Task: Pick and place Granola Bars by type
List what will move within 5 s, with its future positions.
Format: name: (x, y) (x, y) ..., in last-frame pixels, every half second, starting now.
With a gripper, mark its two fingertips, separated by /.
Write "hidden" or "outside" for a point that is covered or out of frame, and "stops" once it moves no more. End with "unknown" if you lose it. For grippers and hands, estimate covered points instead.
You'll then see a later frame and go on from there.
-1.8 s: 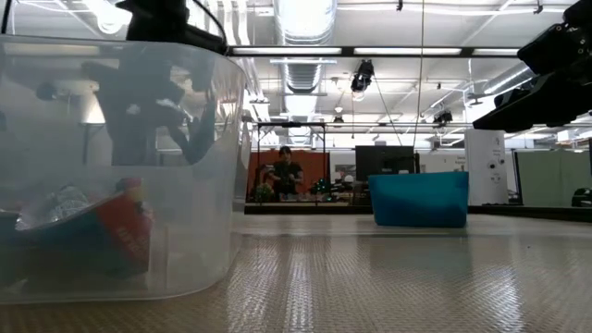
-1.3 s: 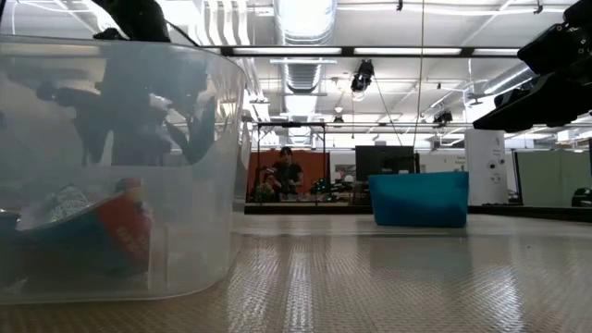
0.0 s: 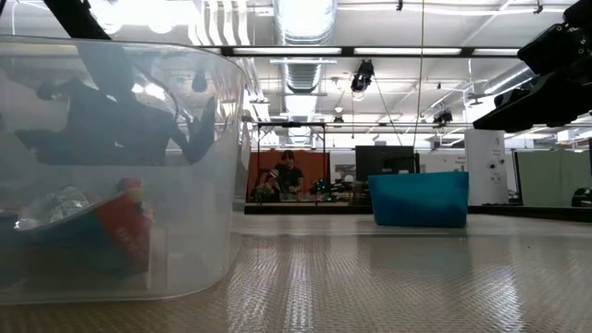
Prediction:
green and red granola bar: hidden hidden hidden hidden (120, 168) (104, 129) (53, 82) (23, 51) hidden (79, 145) (158, 173)
robot's left gripper: (60, 199)/(83, 211) (53, 202)/(71, 213) (69, 208)/(69, 208) (88, 186)/(88, 187) (106, 144)/(106, 144) (94, 110)/(94, 110) (68, 71)/(68, 71) (5, 18)/(5, 18) outside (74, 104)/(74, 104) (167, 128)/(167, 128)

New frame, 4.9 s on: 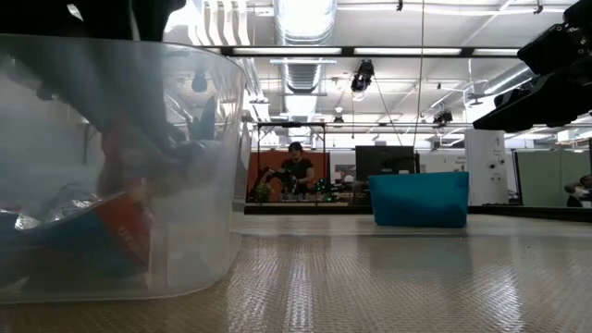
green and red granola bar: (155, 168) (166, 192) (155, 187) (149, 154) (134, 152) (116, 176) stops
blue and red granola bar: (91, 235) (102, 244) (100, 243) (108, 240) (113, 239) stops
robot's left gripper: (156, 113)/(156, 113) (175, 152)/(175, 152) (162, 159)/(201, 142) (147, 118)/(207, 92) (149, 78)/(204, 54) (133, 28)/(182, 8) outside outside (173, 61)/(199, 57) (162, 110)/(186, 111) (153, 153)/(174, 155)

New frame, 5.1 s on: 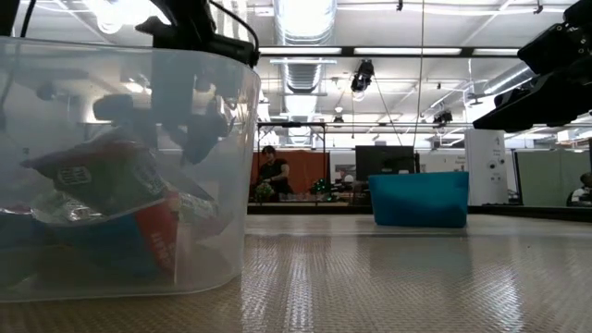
blue and red granola bar: hidden hidden hidden hidden hidden (184, 164) (171, 126) (152, 110) (126, 127) (42, 171) (32, 178)
robot's left gripper: (158, 158)/(179, 160) (162, 186)/(182, 185) (166, 201)/(185, 199) (168, 213)/(185, 210) (180, 209)/(181, 208) (178, 174)/(178, 174) (177, 107)/(177, 107) (149, 71)/(149, 71) (140, 111)/(140, 111) (38, 146)/(38, 146) (9, 160)/(29, 158)

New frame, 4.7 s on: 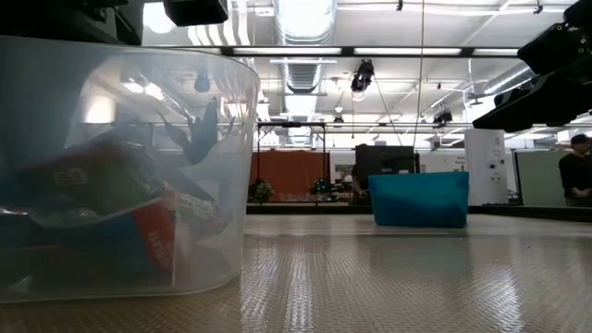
green and red granola bar: (113, 178) (113, 178) (121, 179) (127, 180) stops
blue and red granola bar: (113, 240) (113, 240) (120, 240) (125, 240) stops
robot's left gripper: (19, 156)/(19, 156) (2, 159)/(39, 155) outside/(85, 110) (17, 23)/outside (109, 6)/outside (118, 94)/(140, 97) (70, 154)/(78, 164) (74, 200)/(84, 211) (79, 209)/(88, 221) (86, 214)/(89, 217) (123, 151)/(123, 151)

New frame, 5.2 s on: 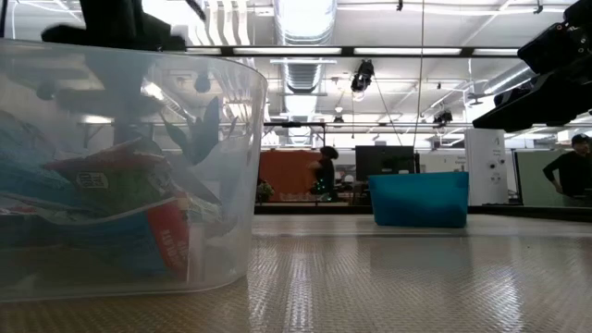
green and red granola bar: (129, 180) (129, 180) (129, 180) (129, 180) (131, 181) (141, 182) (144, 182) stops
blue and red granola bar: (125, 240) (125, 240) (125, 240) (125, 240) (127, 240) (136, 239) (138, 239) stops
blue and red granola bar: (39, 169) (39, 169) (39, 169) (39, 170) (40, 173) (47, 178) stops
red-ended granola bar: (113, 105) (120, 58) (60, 51) (37, 105) (20, 138) (26, 140) (29, 139) stops
robot's left gripper: (132, 110)/(132, 110) (148, 68)/(149, 68) (88, 58)/(88, 58) (10, 95)/(11, 95) outside outside/(18, 188) (13, 129)/(79, 134) (153, 46)/(195, 32) (208, 55)/(223, 30) (172, 75)/(171, 56) (132, 124)/(131, 100)

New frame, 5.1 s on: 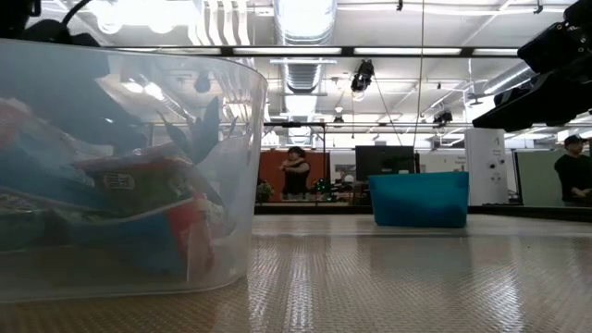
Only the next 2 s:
robot's left gripper: (127, 128)/(125, 104) (122, 108)/(98, 81) (99, 63)/(50, 25) (92, 47)/(36, 5) (92, 49)/(37, 5)

